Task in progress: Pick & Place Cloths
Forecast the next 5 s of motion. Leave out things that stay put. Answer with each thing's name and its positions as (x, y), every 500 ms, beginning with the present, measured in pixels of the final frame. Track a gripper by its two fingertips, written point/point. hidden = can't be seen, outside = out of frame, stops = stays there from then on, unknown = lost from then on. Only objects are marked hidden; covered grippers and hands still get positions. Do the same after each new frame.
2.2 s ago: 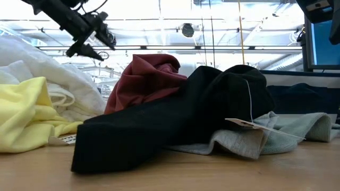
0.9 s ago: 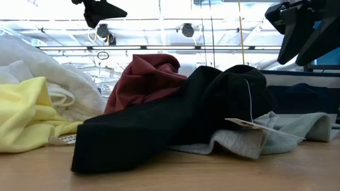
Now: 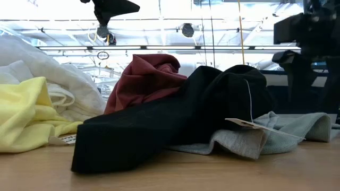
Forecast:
grey-green sock: (295, 133) (295, 133) (295, 133) (296, 132) (290, 112) (270, 66) (232, 26) (209, 9) (199, 6) (187, 8) (175, 14)
robot's left gripper: (140, 7)/outside (141, 6)/outside (141, 6)/outside (141, 6)/outside (140, 7)/outside (140, 7)/outside (142, 3)/outside outside outside outside outside
robot's right gripper: (319, 115)/(293, 108) (312, 132)/(290, 123) (314, 141)/(302, 137) (311, 137)/(310, 136) (297, 94)/(297, 94) (280, 29)/(279, 30) outside outside outside outside outside

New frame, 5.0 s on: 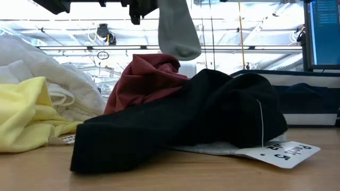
grey-green sock: (175, 13) (175, 25) (172, 38) (166, 44) (158, 35) (142, 30) (124, 31) (106, 44) (96, 66) (86, 83) (87, 94)
robot's left gripper: outside (175, 7)/(177, 1) (174, 23)/(174, 23) (172, 28)/(172, 28) (160, 13)/(160, 13) (141, 2)/(141, 2) outside (110, 18)/(110, 18) (99, 41)/(99, 41) (86, 62)/(86, 62) (87, 80)/(87, 80)
robot's right gripper: outside outside outside (220, 2)/(212, 10) (257, 15)/(244, 26) (293, 4)/(272, 19) outside/(288, 16) (316, 3)/(289, 19) stops

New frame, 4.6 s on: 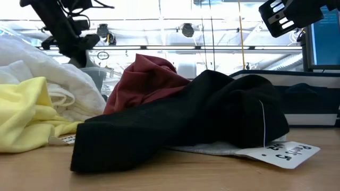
grey-green sock: (87, 87) (87, 97) (87, 99) (89, 99) stops
robot's left gripper: (87, 66)/(87, 66) (87, 84)/(87, 84) (83, 89)/(90, 89) (93, 77)/(104, 73) (100, 61)/(110, 54) (110, 50)/(118, 43) (130, 2)/outside outside (149, 27)/(149, 17) (154, 53)/(154, 46) (152, 58)/(152, 47)

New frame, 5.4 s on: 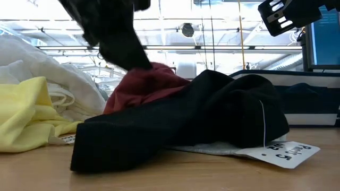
maroon cloth: (149, 94) (150, 105) (150, 102) (153, 64) (171, 15) (170, 3) (166, 1) hidden hidden hidden hidden
robot's left gripper: (151, 79)/(154, 72) (157, 112)/(162, 114) (158, 108)/(159, 108) (162, 30)/(162, 29) outside outside outside outside outside outside outside

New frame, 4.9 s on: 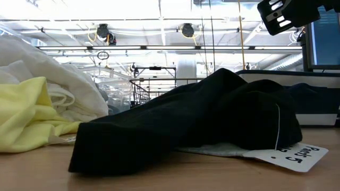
maroon cloth: hidden hidden (168, 6) (165, 18) (164, 35) (169, 59) (169, 83) (170, 99) (172, 107) (172, 110) hidden
robot's left gripper: outside outside outside outside (160, 8)/(161, 8) (171, 34)/(171, 34) (170, 66)/(171, 66) (171, 88)/(171, 88) (167, 97)/(171, 96) (167, 82)/(176, 78) (179, 30)/(185, 19)

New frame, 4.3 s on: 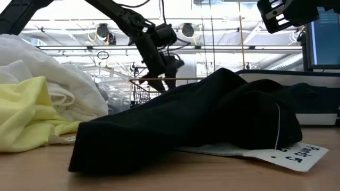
black pants with tag: (188, 121) (188, 121) (188, 121) (188, 121) (188, 121) (188, 121) (191, 124) (193, 125) (189, 93) (181, 8) hidden
robot's left gripper: (167, 94)/(175, 92) (172, 53)/(180, 44) (186, 2)/outside outside (189, 37)/(190, 22) (195, 82)/(203, 78) (193, 106)/(203, 106) (201, 105)/(201, 105) (200, 57)/(200, 56) outside outside

